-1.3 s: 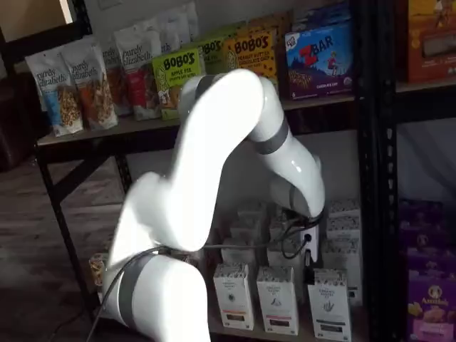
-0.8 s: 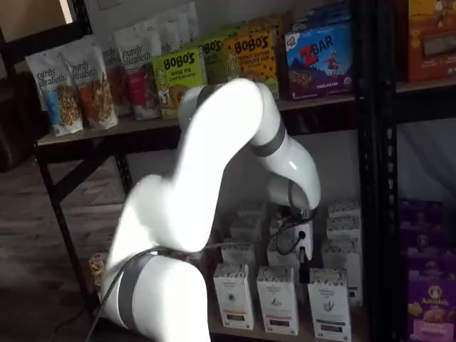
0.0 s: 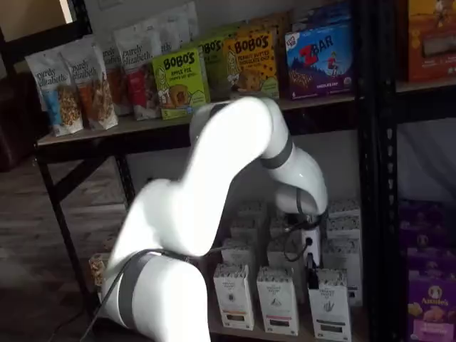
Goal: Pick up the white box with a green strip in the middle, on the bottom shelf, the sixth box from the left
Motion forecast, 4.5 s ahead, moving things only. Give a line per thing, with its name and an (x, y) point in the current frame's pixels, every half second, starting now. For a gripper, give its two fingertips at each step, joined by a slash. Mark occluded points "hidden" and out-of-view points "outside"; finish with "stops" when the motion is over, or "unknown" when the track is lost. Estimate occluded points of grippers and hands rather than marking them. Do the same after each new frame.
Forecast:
white box with green strip: (330, 306) (330, 306) (330, 306) (330, 306) (330, 306) (329, 306) (323, 309) (314, 311) (303, 305) (286, 290)
gripper: (314, 285)/(315, 264) (316, 291)/(318, 271) (317, 296)/(318, 275) (318, 297)/(319, 278) (320, 295)/(320, 278) (320, 294)/(321, 281) (317, 294)/(318, 282) (305, 297)/(306, 283) (291, 290)/(293, 276) (277, 274)/(280, 261)

